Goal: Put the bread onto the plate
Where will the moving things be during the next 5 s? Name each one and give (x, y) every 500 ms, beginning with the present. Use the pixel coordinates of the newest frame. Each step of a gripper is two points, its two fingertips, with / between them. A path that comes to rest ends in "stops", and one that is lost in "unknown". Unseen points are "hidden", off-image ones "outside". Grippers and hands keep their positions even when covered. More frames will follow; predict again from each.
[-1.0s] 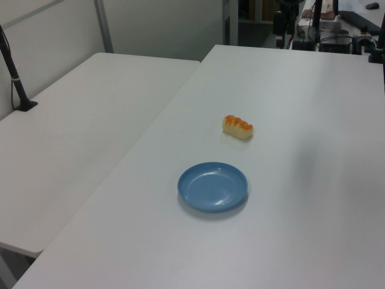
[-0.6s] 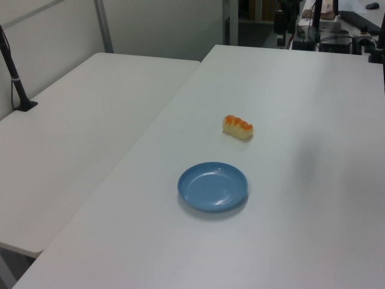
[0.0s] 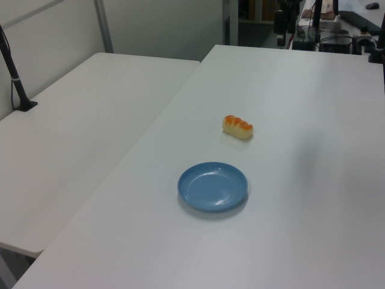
bread roll: (238, 127) (238, 127) (238, 127) (238, 127) (238, 127) (239, 127) (230, 129) (218, 139) (205, 161) (207, 180) (205, 185)
gripper: (291, 33)/(282, 46) (278, 43)/(268, 54) (260, 76)/(244, 87) (251, 105)/(234, 116) (248, 120)/(231, 131) (246, 124)/(236, 132) (235, 126)/(229, 133) (223, 137)/(218, 145) (209, 160)/(204, 168) (212, 177)/(207, 187) (215, 171)/(205, 190)

